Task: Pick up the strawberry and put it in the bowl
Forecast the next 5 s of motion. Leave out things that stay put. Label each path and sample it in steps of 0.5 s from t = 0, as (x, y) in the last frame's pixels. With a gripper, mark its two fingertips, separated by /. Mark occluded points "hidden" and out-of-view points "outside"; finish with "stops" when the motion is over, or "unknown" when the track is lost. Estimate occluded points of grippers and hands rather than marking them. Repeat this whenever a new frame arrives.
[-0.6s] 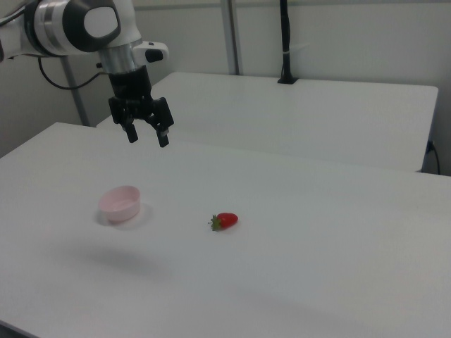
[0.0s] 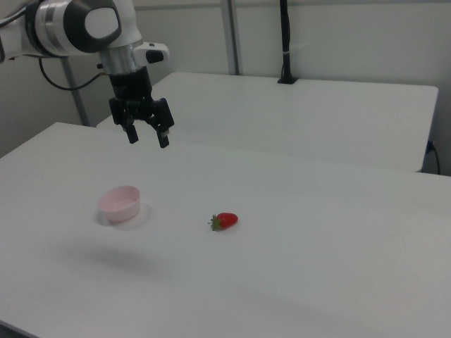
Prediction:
red strawberry: (225, 221) (225, 221) (225, 221) (225, 221) (224, 219) (223, 218) (183, 203) (140, 187) (121, 185) (125, 197) (127, 204)
gripper: (165, 146)/(137, 142) (192, 163)/(165, 157) (225, 196)/(203, 184) (230, 217)/(220, 199) (232, 230)/(223, 212) (228, 225)/(223, 215) (211, 215)/(205, 206) (150, 188)/(142, 182) (118, 188)/(105, 181) (128, 173)/(106, 168) (141, 146)/(116, 143)

